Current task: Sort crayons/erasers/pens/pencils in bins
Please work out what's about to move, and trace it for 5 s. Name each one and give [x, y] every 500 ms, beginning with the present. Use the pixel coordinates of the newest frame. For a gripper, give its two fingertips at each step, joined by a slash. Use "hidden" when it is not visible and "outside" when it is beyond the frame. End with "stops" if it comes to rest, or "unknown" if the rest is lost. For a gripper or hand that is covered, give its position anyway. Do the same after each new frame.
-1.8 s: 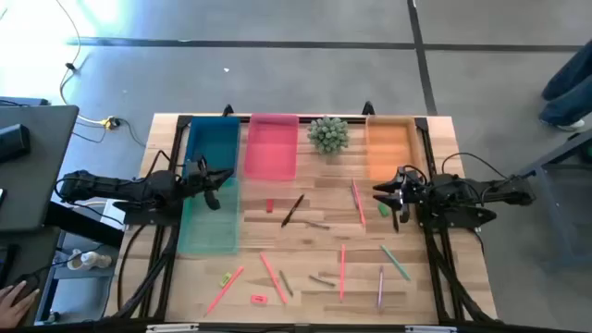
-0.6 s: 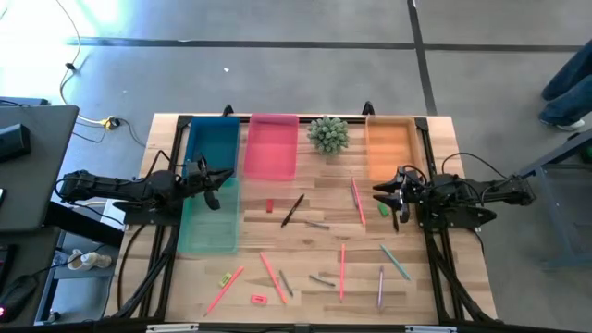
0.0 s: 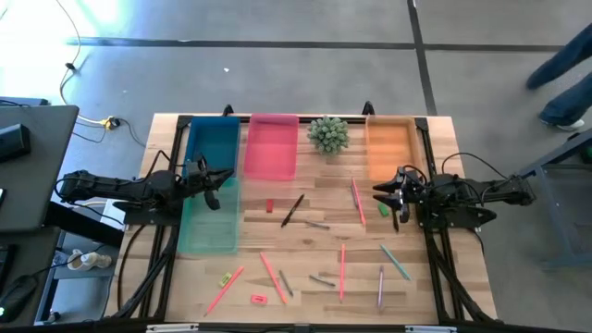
robot's right gripper: [372, 196]/[372, 188] [372, 196]/[372, 188] [372, 196]/[372, 188] [372, 196]/[372, 188] [375, 180]/[375, 175] [394, 157]/[392, 153] [391, 155]/[389, 151] [376, 166]/[380, 163] [368, 188]/[375, 185] [365, 205]/[372, 202] [362, 220]/[369, 216]

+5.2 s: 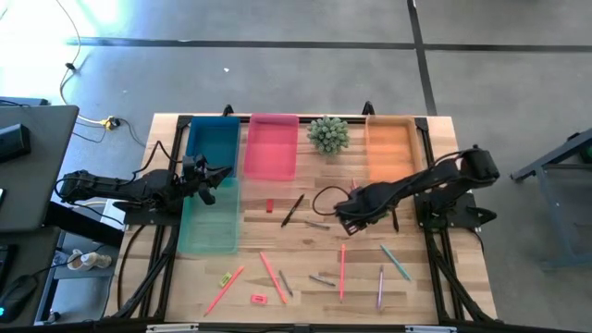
pink pencil: [358, 203] [358, 203] [358, 203] [358, 203] [359, 199] [369, 172] [379, 144] [394, 124] [395, 133] [395, 143] [396, 149]
grey crayon: [354, 196] [354, 196] [354, 196] [354, 196] hidden hidden [308, 216] [311, 214] stops
grey crayon: [322, 280] [322, 280] [323, 277] [324, 274] [325, 271] [326, 268] [327, 265] stops
robot's right gripper: [363, 222]/[370, 217] [361, 222]/[369, 217] [361, 223]/[368, 219] [365, 223]/[366, 222] [367, 220]/[368, 220] [364, 205]/[365, 205] [378, 167]/[379, 167] [398, 142]/[399, 142] [400, 156]/[401, 156] [401, 162]/[402, 161] [402, 163]/[403, 162]

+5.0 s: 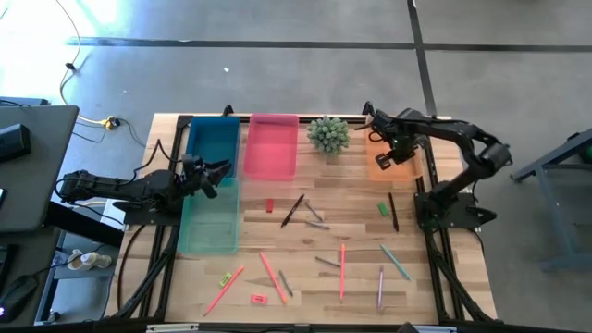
robot's left gripper: [230, 161]/[232, 165] [233, 167]/[234, 171] [228, 161]/[230, 166] [235, 164]/[238, 170] [248, 168]/[253, 172] [255, 188]/[261, 191] [262, 195]/[269, 198] [265, 199]/[272, 202] stops
robot's right gripper: [402, 163]/[403, 162] [400, 165]/[405, 162] [399, 160]/[406, 157] [384, 147]/[390, 144] [367, 136]/[373, 132] stops

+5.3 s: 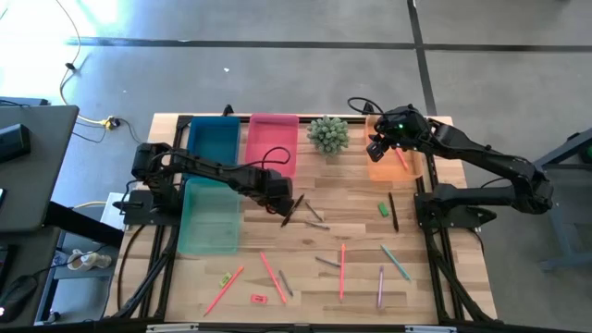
robot's left gripper: [269, 200]/[275, 203] [267, 201]/[274, 205] [266, 203]/[273, 207] [270, 207]/[271, 208] [291, 203]/[291, 203] [288, 149]/[289, 149] [275, 132]/[275, 132] [273, 138]/[273, 139] [272, 137]/[274, 139] [269, 133]/[276, 140] [256, 124]/[262, 132]
robot's right gripper: [369, 136]/[375, 131] [369, 136]/[375, 131] [369, 136]/[375, 131] [369, 136]/[375, 131] [368, 138]/[373, 132] [368, 138]/[373, 132] [366, 140]/[371, 136] [363, 158]/[368, 155] [359, 178]/[365, 175] [360, 183]/[366, 180] [350, 175]/[356, 173]

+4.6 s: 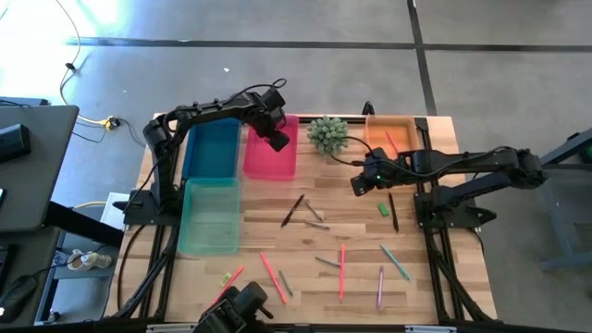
red eraser: hidden hidden hidden hidden hidden [281, 133] [283, 135] [284, 157] [284, 157] [284, 157] hidden
robot's left gripper: [272, 139]/[280, 145] [260, 121]/[265, 130] [276, 139]/[280, 145] [280, 136]/[282, 143] [279, 135]/[280, 142] [281, 136]/[281, 142] [284, 133]/[285, 140] [274, 133]/[276, 140] [273, 150]/[275, 157] [282, 156]/[284, 163] [292, 168]/[295, 176]
robot's right gripper: [357, 181]/[363, 178] [350, 173]/[356, 171] [334, 149]/[339, 146] [309, 123]/[313, 120] [285, 125]/[290, 122] [281, 128]/[286, 125] [283, 128]/[288, 126] [296, 133]/[301, 130] [318, 150]/[324, 146] [339, 172]/[344, 166] [360, 190]/[365, 185]

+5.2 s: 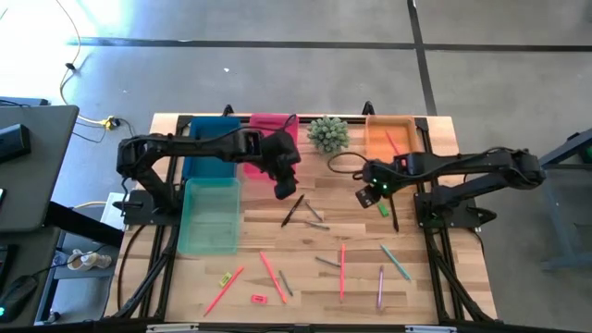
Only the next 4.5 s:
black pen: [393, 212] [393, 212] [393, 212] hidden hidden [393, 212] hidden hidden [385, 218] [371, 213]
robot's left gripper: [295, 176]/[297, 183] [290, 179]/[293, 188] [275, 184]/[278, 193] [262, 195]/[267, 203] [260, 194]/[264, 202] [263, 194]/[267, 202] [264, 194]/[268, 202] [264, 199]/[267, 208] [263, 205]/[266, 214] [264, 203]/[268, 213]
robot's right gripper: [366, 198]/[373, 195] [377, 214]/[384, 211] [385, 219]/[392, 217] [389, 223]/[397, 221] [396, 226]/[404, 224] [396, 226]/[403, 223] [395, 228]/[402, 226] [398, 228]/[398, 228] [396, 231]/[397, 231] [378, 227]/[379, 227]

